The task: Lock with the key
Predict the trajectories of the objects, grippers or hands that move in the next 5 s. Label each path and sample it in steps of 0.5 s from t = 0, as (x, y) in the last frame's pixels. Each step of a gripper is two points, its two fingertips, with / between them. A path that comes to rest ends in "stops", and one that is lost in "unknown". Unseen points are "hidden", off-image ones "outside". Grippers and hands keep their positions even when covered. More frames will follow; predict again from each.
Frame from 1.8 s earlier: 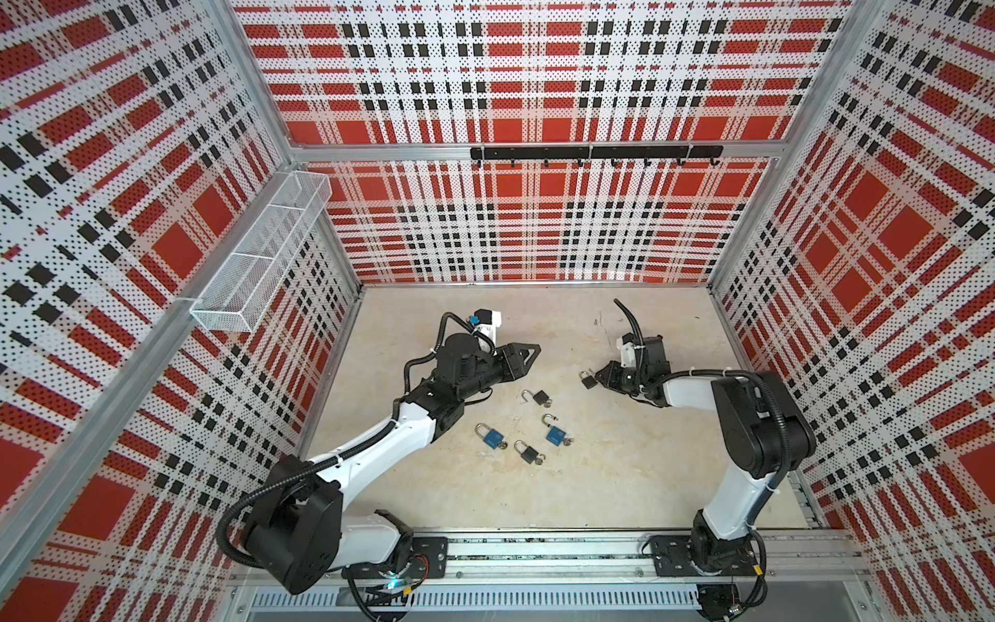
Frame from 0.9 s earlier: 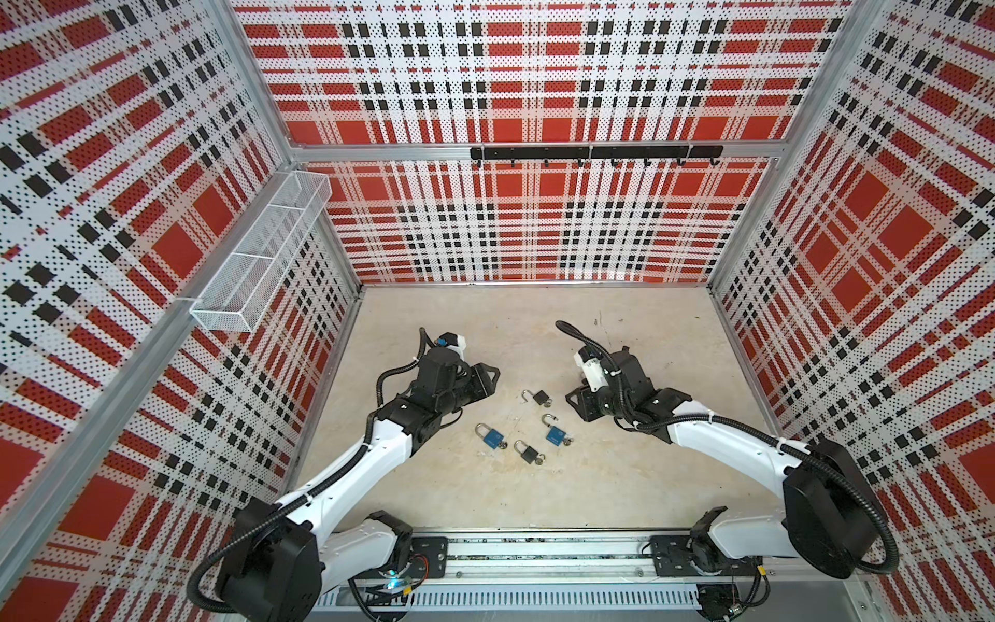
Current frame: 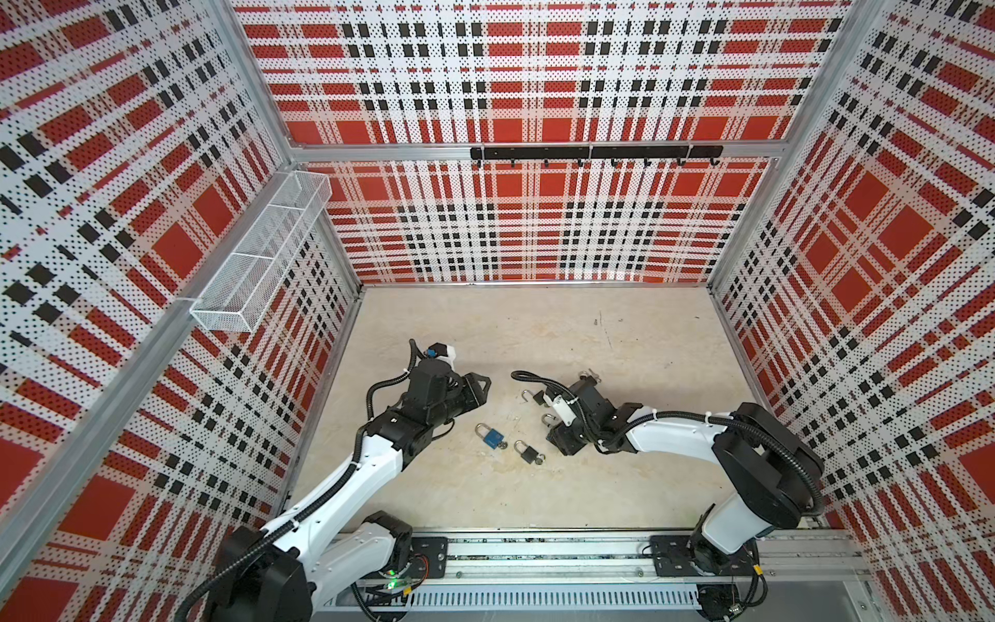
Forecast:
blue padlock: (554, 432) (554, 432) hidden hidden hidden hidden (560, 408) stops
robot's left gripper: (475, 387)/(488, 381) (476, 387)/(489, 381) (475, 388)/(488, 382) (475, 388)/(488, 382) (477, 390)/(490, 385) (498, 384)/(510, 381) (525, 388)/(537, 387) (546, 385)/(557, 384) (559, 381)/(567, 380) (563, 383)/(569, 382) (568, 383)/(570, 382)
robot's right gripper: (551, 439)/(566, 427) (548, 444)/(563, 431) (548, 442)/(559, 431) (547, 441)/(557, 430) (549, 439)/(558, 430) (549, 417)/(559, 407) (557, 411)/(567, 401) stops

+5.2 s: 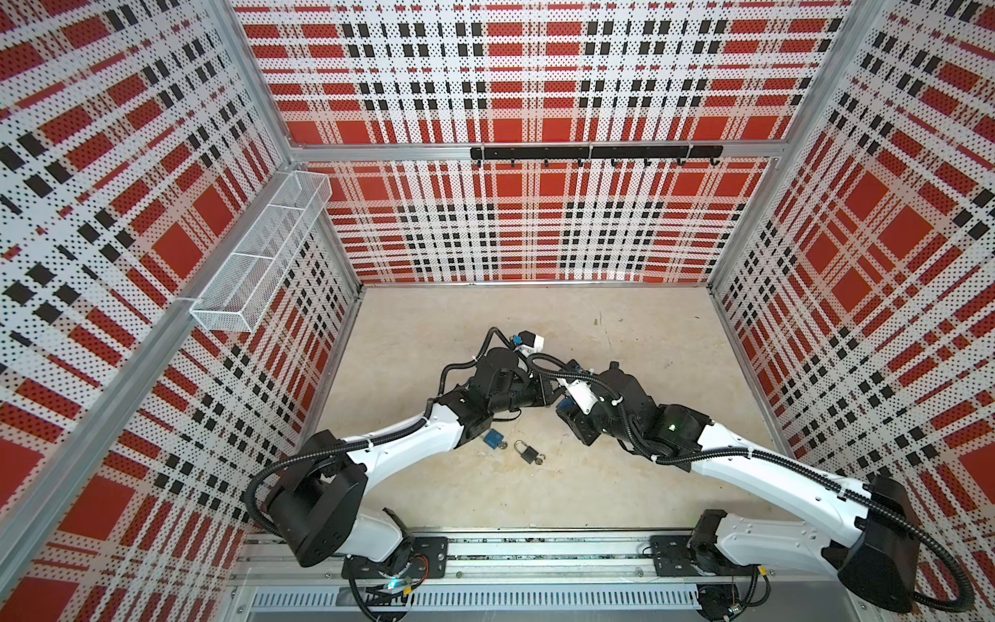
blue padlock: (561, 403) (563, 378) (583, 347) (586, 347) (590, 347) (592, 347) (592, 348) (591, 350) (585, 360) stops
small silver key: hidden (577, 390) (600, 358) hidden hidden hidden hidden hidden hidden hidden hidden
robot's left gripper: (568, 382)/(569, 382) (561, 359)/(562, 359) (577, 326)/(578, 325) (581, 328)/(582, 328) (586, 327)/(587, 326) (588, 327)/(589, 326) (588, 326)/(589, 325) (554, 319)/(562, 314) (551, 328)/(564, 330) (564, 340)/(575, 345) (562, 345)/(570, 350)
robot's right gripper: (558, 412)/(572, 399) (595, 374)/(614, 362) (600, 362)/(610, 348) (595, 356)/(601, 342) (593, 354)/(596, 345) (592, 353)/(596, 345) (592, 352)/(593, 348) (592, 354)/(594, 351) (583, 365)/(585, 361) stops

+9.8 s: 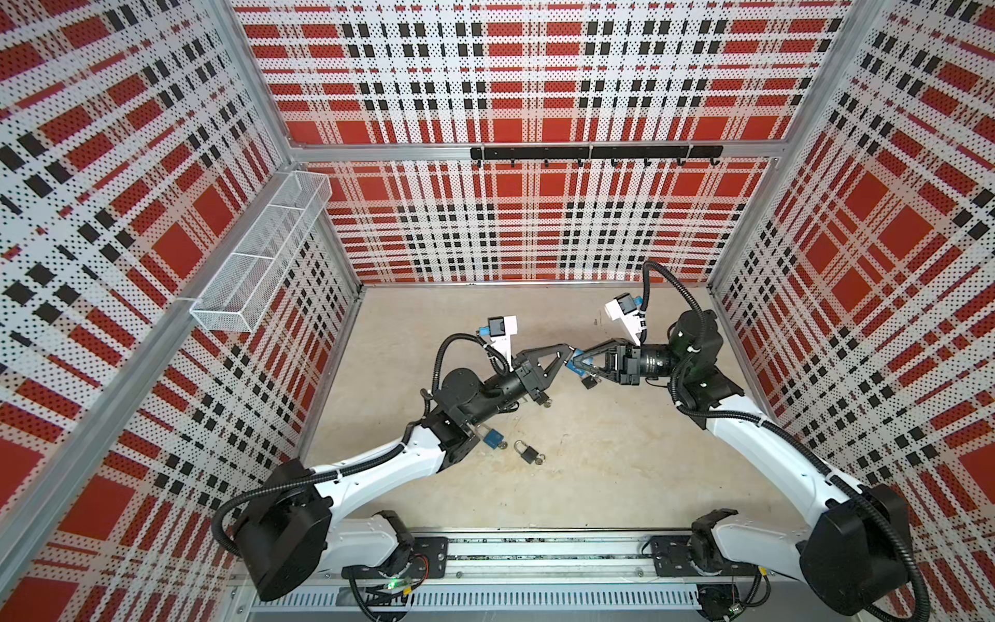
blue padlock: (575, 364) (572, 365) (569, 369) (566, 369) (557, 367) (549, 351) (551, 349) (550, 347) (544, 343) (539, 340) (531, 347)
small silver key: hidden hidden hidden (581, 379) (574, 378) (569, 362) (570, 360) (569, 358) (566, 356) (562, 353) (583, 354)
robot's left gripper: (571, 353)/(572, 353) (565, 353)/(566, 353) (563, 356)/(564, 356) (564, 358)/(565, 358) (550, 355)/(551, 355) (541, 341)/(542, 341) (543, 338)/(543, 338) (545, 339)/(546, 339) (547, 340)/(547, 340) (537, 334)/(538, 334) (513, 325)/(513, 325)

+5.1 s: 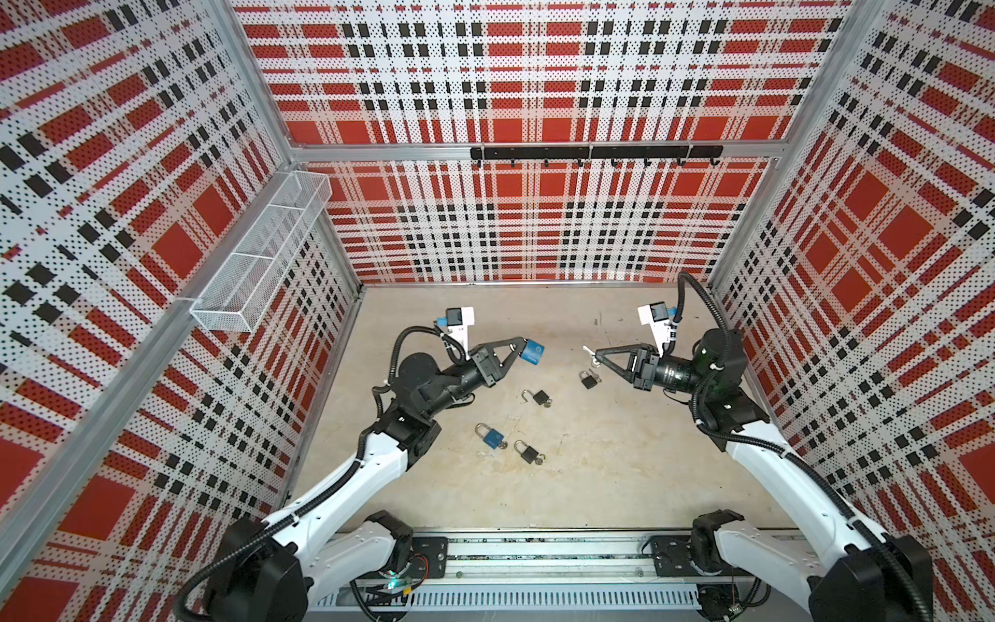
blue padlock: (529, 350) (572, 406) (601, 415) (608, 425) stops
small silver key: (591, 355) (641, 375) (641, 375) (641, 369) (641, 369) (633, 382) (625, 397) (619, 411) stops
robot's left gripper: (523, 342)/(524, 342) (574, 397)/(575, 397) (608, 412)/(609, 412) (614, 420)/(615, 420) (609, 417)/(615, 418) (595, 413)/(606, 414) (582, 383)/(594, 384) (547, 366)/(559, 365) (542, 370)/(553, 369) stops
robot's right gripper: (597, 355)/(597, 355) (640, 370)/(640, 370) (647, 373)/(647, 373) (646, 369)/(646, 369) (645, 369)/(645, 369) (647, 379)/(647, 379) (630, 397)/(630, 397) (622, 414)/(622, 414) (615, 418)/(615, 418) stops

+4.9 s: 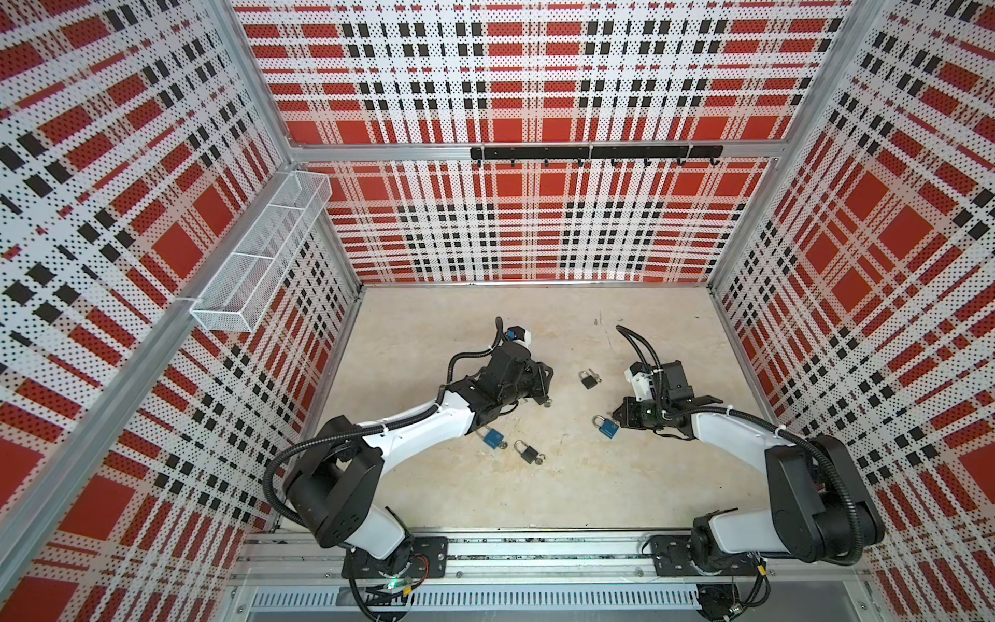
black padlock: (538, 398) (538, 398) (538, 398) (538, 398) (538, 398) (538, 398) (538, 398) (538, 397) (539, 391) (539, 386) (549, 379)
robot's left gripper: (539, 372)/(551, 371) (539, 371)/(551, 371) (535, 372)/(547, 371) (507, 381)/(521, 380) (467, 386)/(485, 382) (448, 390)/(466, 383) (448, 394)/(466, 387) (448, 394)/(465, 387) (449, 395)/(466, 388) (457, 391)/(474, 384) (500, 380)/(515, 378)
robot's right gripper: (613, 415)/(613, 415) (612, 414)/(615, 415) (610, 412)/(615, 412) (585, 403)/(593, 400) (541, 394)/(553, 388) (533, 391)/(546, 384) (533, 399)/(546, 392) (535, 399)/(546, 393) (535, 399)/(544, 394) (537, 388)/(545, 383) (548, 383)/(557, 378)

